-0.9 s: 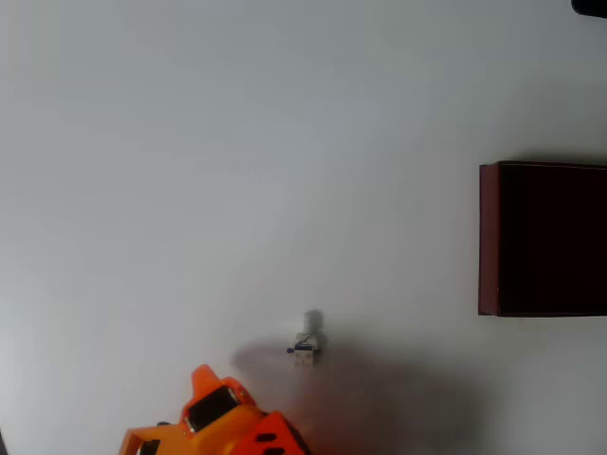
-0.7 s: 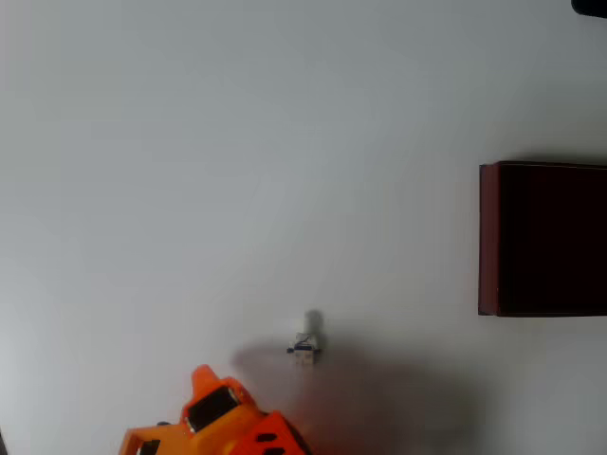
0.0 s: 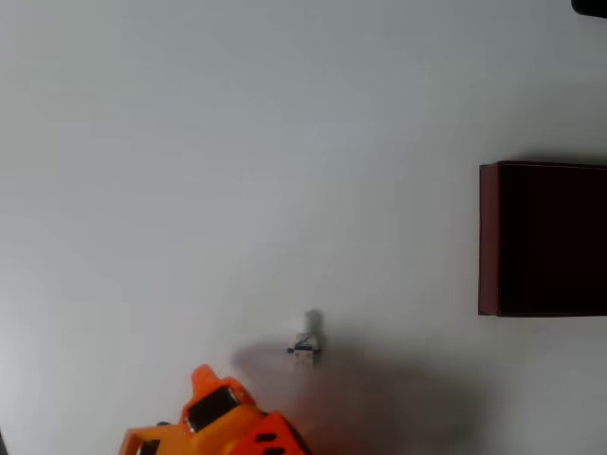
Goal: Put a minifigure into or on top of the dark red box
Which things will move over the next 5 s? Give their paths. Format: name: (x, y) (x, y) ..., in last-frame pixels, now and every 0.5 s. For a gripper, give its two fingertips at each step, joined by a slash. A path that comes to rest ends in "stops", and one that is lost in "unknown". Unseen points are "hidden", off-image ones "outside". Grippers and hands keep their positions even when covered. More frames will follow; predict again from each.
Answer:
gripper: (206, 373)/(206, 373) (209, 372)/(211, 356) (254, 381)/(290, 370) (272, 392)/(309, 393) (301, 397)/(343, 405) (279, 392)/(320, 398) (278, 371)/(319, 375) (280, 360)/(321, 364) (284, 360)/(323, 362) (289, 363)/(324, 366) (289, 359)/(302, 360)

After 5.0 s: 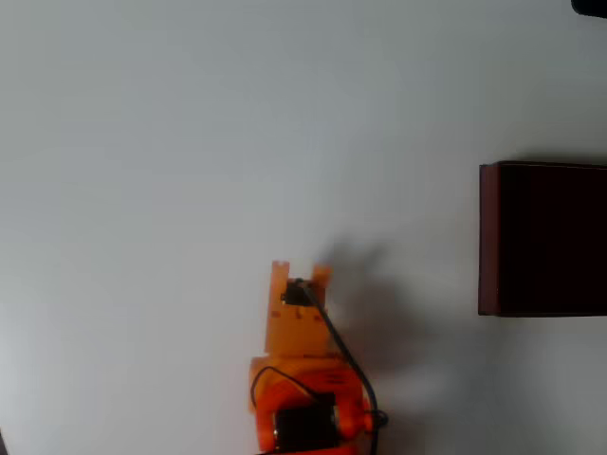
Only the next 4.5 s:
gripper: (289, 359)/(302, 360) (295, 362)/(305, 362) (423, 290)/(434, 288) (553, 256)/(563, 254) (546, 272)/(579, 263) (364, 275)/(370, 266) (241, 305)/(241, 305) (221, 310)/(221, 310) (223, 329)/(223, 329) (220, 330)/(220, 330)

